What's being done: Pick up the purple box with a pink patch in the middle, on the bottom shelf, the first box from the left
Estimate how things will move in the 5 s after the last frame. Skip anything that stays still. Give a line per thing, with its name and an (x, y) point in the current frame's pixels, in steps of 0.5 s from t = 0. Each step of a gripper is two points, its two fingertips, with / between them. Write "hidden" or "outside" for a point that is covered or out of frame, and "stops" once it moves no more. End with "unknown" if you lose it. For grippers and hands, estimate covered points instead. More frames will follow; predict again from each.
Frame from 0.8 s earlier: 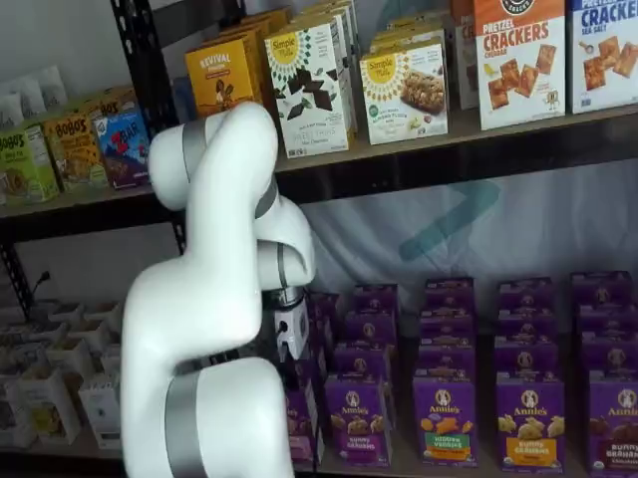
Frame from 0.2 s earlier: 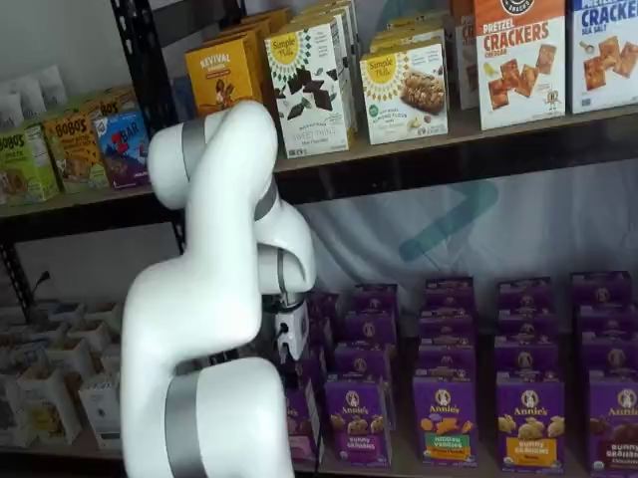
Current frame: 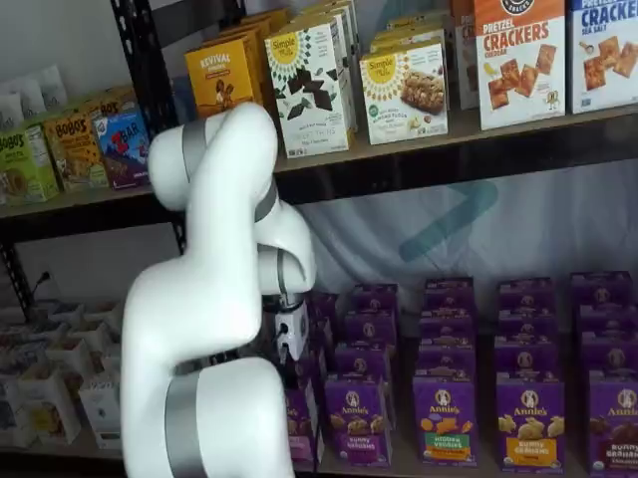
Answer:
gripper: (294, 385)/(304, 356) (294, 388)/(305, 359) (295, 394)/(305, 365) (292, 401)/(302, 372) (292, 410)/(302, 381) (293, 414)/(303, 385) (293, 416)/(302, 386) (293, 413)/(301, 390) (293, 414)/(300, 392) stops

